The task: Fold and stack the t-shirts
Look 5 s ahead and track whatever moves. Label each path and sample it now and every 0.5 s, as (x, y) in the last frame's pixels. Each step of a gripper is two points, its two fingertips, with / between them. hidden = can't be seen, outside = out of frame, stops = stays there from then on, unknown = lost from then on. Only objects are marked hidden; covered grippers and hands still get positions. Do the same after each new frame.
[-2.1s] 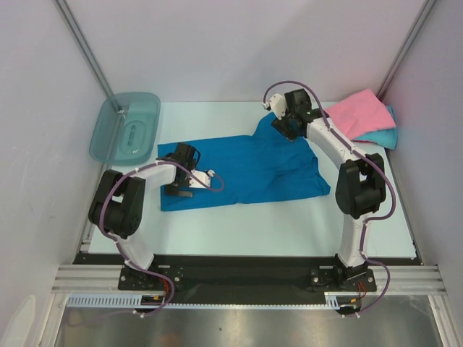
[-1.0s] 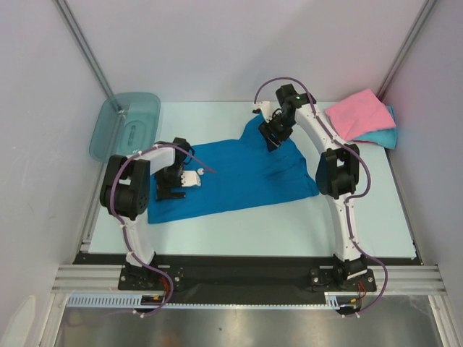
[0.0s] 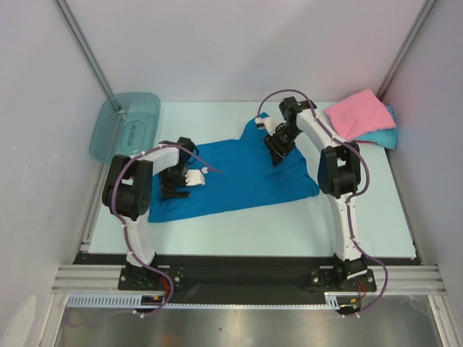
robot's left gripper: (161, 179)/(163, 200) (161, 179)/(163, 200) (161, 179)/(163, 200) (162, 179)/(163, 200) (162, 179)/(163, 200) (162, 179)/(163, 200) (162, 179)/(163, 200) (162, 179)/(163, 200) (161, 173)/(163, 194) (159, 171)/(161, 192) (154, 182)/(153, 203)
robot's right gripper: (274, 166)/(278, 161) (275, 166)/(275, 166) (293, 185)/(293, 185) (287, 168)/(287, 168) (279, 157)/(279, 157) (268, 143)/(268, 143) (264, 144)/(264, 144) (267, 157)/(274, 139) (303, 165)/(303, 165) (304, 178)/(305, 175) (304, 173)/(305, 172)

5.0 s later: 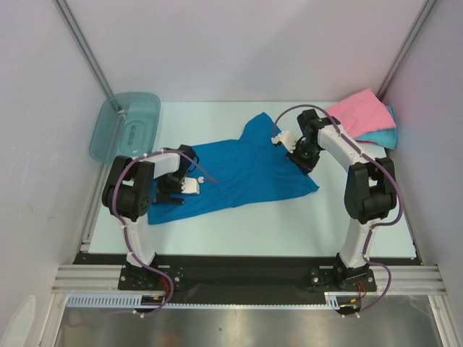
dark blue t-shirt: (237, 175) (237, 175) (237, 175) (237, 175) (238, 174) (239, 174) (239, 174) (239, 174) (240, 174) (244, 172) (253, 169)
robot's left gripper: (154, 182)/(154, 203) (154, 183)/(153, 203) (154, 182)/(153, 203) (154, 182)/(153, 202) (154, 182)/(153, 203) (155, 173)/(154, 193) (169, 153)/(168, 175) (174, 144)/(174, 166) (177, 132)/(178, 156) (187, 128)/(187, 151) (190, 128)/(190, 152)
robot's right gripper: (304, 173)/(305, 172) (306, 178)/(307, 177) (304, 190)/(304, 189) (311, 188)/(311, 187) (313, 189)/(314, 188) (304, 185)/(309, 177) (291, 154)/(291, 154) (287, 150)/(287, 150) (295, 151)/(295, 151) (304, 151)/(304, 151) (320, 149)/(320, 149)

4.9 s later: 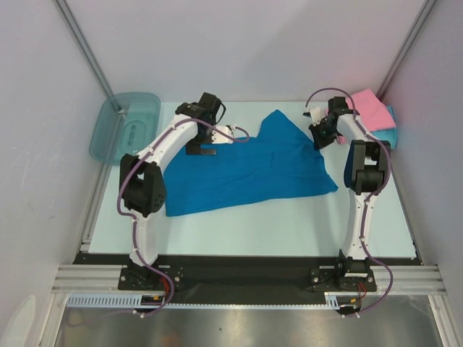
robot's left gripper: (190, 128)/(190, 152) (193, 129)/(193, 153) (193, 128)/(199, 150) (196, 108)/(216, 120) (202, 86)/(223, 100) (204, 98)/(223, 113) (202, 118)/(219, 134) (202, 119)/(219, 135) (206, 120)/(223, 136) (208, 120)/(225, 137) (212, 121)/(228, 138)
robot's right gripper: (317, 150)/(317, 150) (322, 150)/(334, 143) (293, 121)/(311, 112) (284, 118)/(302, 113) (291, 59)/(318, 48) (291, 120)/(311, 115) (278, 149)/(292, 140) (281, 156)/(291, 150) (282, 152)/(288, 148) (285, 152)/(285, 151) (283, 151)/(284, 150)

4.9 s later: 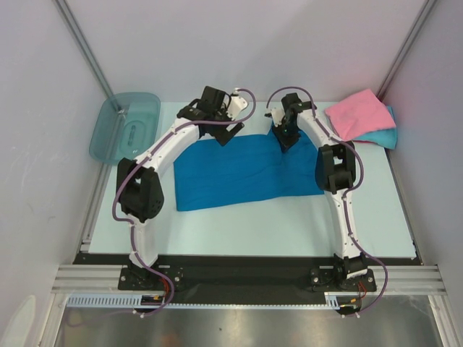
robot's left gripper: (212, 121)/(228, 138) (215, 122)/(230, 140) (217, 116)/(233, 135) (212, 125)/(225, 145) (190, 128)/(205, 146) (178, 119)/(197, 131) (183, 125)/(201, 139) (179, 132)/(197, 144) (168, 133)/(187, 141) (171, 141)/(189, 148) (173, 141)/(189, 148)
robot's right gripper: (283, 151)/(284, 150) (285, 145)/(285, 145) (279, 148)/(281, 146) (280, 149)/(295, 137) (304, 128)/(321, 120) (299, 123)/(315, 117) (299, 133)/(311, 128) (297, 133)/(312, 127) (298, 132)/(313, 123) (300, 112)/(316, 99) (298, 113)/(313, 100)

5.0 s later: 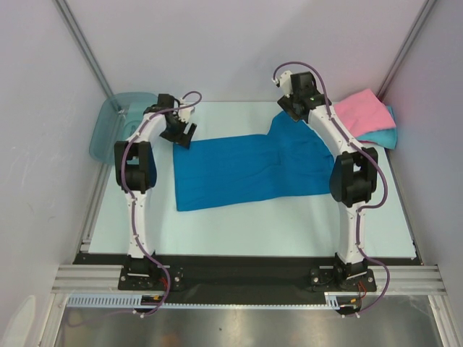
robot's left gripper: (173, 141)/(189, 148) (175, 142)/(187, 148) (179, 145)/(183, 146) (176, 143)/(188, 149) (179, 145)/(182, 146) (181, 146)/(181, 146) (187, 145)/(187, 145) (186, 138)/(186, 138) stops
robot's right gripper: (298, 113)/(313, 100) (296, 112)/(311, 99) (295, 111)/(309, 98) (294, 111)/(309, 97) (294, 111)/(308, 97) (294, 115)/(309, 101) (300, 122)/(316, 114) (289, 125)/(304, 119) (285, 126)/(299, 121) (293, 125)/(293, 125) (301, 129)/(301, 129)

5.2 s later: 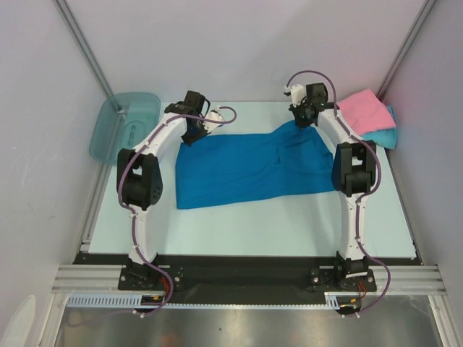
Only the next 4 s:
robot's right gripper: (297, 124)/(297, 124) (295, 142)/(295, 142) (293, 142)/(303, 133) (302, 129)/(312, 127) (304, 136)/(314, 135) (309, 137)/(319, 136) (306, 137)/(315, 136) stops

